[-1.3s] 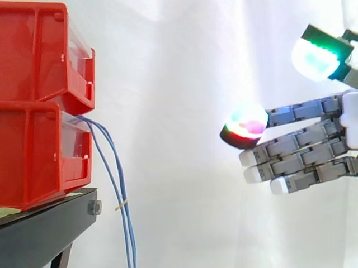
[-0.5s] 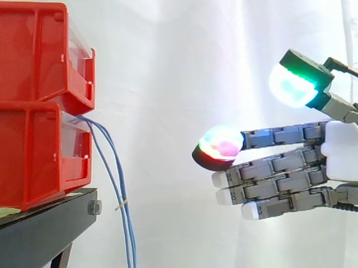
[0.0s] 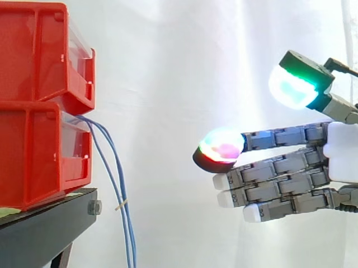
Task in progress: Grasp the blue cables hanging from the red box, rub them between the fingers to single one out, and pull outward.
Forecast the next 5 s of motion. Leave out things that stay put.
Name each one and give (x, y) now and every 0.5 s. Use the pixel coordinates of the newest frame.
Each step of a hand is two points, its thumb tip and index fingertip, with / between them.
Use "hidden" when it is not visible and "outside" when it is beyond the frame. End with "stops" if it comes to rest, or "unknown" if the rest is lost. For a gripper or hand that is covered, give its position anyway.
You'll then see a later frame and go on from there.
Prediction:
blue cable: (123, 179) (123, 179) (123, 179) (123, 179) (124, 179) (131, 178) (139, 178) (148, 178) (160, 170) (187, 147) (192, 140)
blue cable: (121, 181) (121, 181) (121, 181) (121, 181) (122, 181) (129, 180) (136, 180) (143, 179) (157, 169) (181, 144) (185, 137)
blue cable: (115, 185) (115, 185) (115, 185) (115, 185) (116, 185) (124, 184) (133, 184) (142, 183) (157, 171) (179, 144) (182, 136)
five-fingered robot hand: (278, 92)/(213, 136) (249, 133)/(187, 174) (219, 173)/(160, 212) (190, 214)/(134, 250) (180, 202)/(120, 239) (176, 208)/(127, 233) (177, 209)/(137, 230) (180, 209)/(147, 228) (174, 180)/(151, 190) (188, 149)/(169, 153) (204, 147)/(179, 146)

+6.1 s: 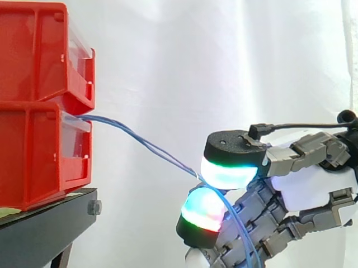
blue cable: (190, 170) (189, 152) (196, 140) (194, 139) (194, 137) (194, 136) (190, 137) (194, 138) (195, 140) (195, 137) (195, 135)
blue cable: (186, 169) (186, 152) (187, 138) (188, 137) (189, 136) (189, 138) (187, 141) (189, 139) stops
blue cable: (185, 170) (184, 152) (186, 139) (183, 138) (183, 136) (185, 138) (184, 143) stops
five-fingered robot hand: (215, 182)/(201, 192) (205, 159)/(193, 171) (196, 139)/(186, 145) (205, 148)/(185, 145) (203, 144)/(186, 144) (195, 134)/(186, 144) (202, 145)/(186, 146) (195, 131)/(186, 145) (194, 135)/(188, 144) (195, 131)/(188, 144) (200, 137)/(189, 142)

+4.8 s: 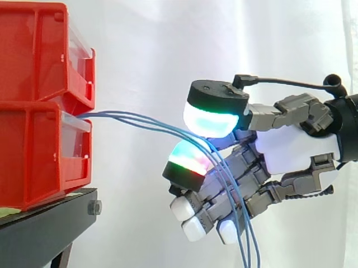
blue cable: (196, 136) (195, 134) (196, 134) (197, 129) (197, 120) (195, 119) (194, 118) (195, 118) (197, 119) (201, 121) (207, 120)
blue cable: (191, 139) (190, 141) (148, 167) (130, 177) (129, 177) (129, 177) (129, 177) (129, 177) (129, 177) (129, 177) (126, 178)
blue cable: (187, 139) (183, 145) (131, 171) (106, 181) (101, 181) (99, 181) (98, 181) (100, 181) (99, 182) (99, 183) (105, 180)
five-fingered robot hand: (196, 130)/(189, 143) (207, 149)/(189, 141) (198, 127)/(189, 140) (192, 117)/(188, 133) (187, 114)/(186, 122) (185, 105)/(186, 122) (184, 102)/(186, 122) (186, 110)/(186, 122) (187, 114)/(185, 122) (188, 114)/(185, 122) (202, 114)/(199, 121)

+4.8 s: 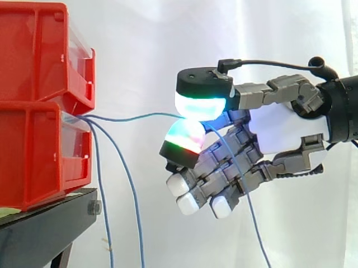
blue cable: (202, 122) (213, 117) (234, 122) (241, 124) (238, 113) (235, 112) (239, 114) stops
blue cable: (129, 177) (120, 180) (128, 177) (131, 173) (109, 176) (102, 177) stops
blue cable: (100, 183) (112, 175) (128, 170) (131, 169) (121, 173) stops
five-fingered robot hand: (189, 114)/(185, 122) (223, 113)/(221, 121) (247, 118)/(245, 127) (272, 124)/(266, 131) (270, 118)/(262, 124) (270, 118)/(261, 124) (270, 118)/(262, 125) (271, 118)/(263, 125) stops

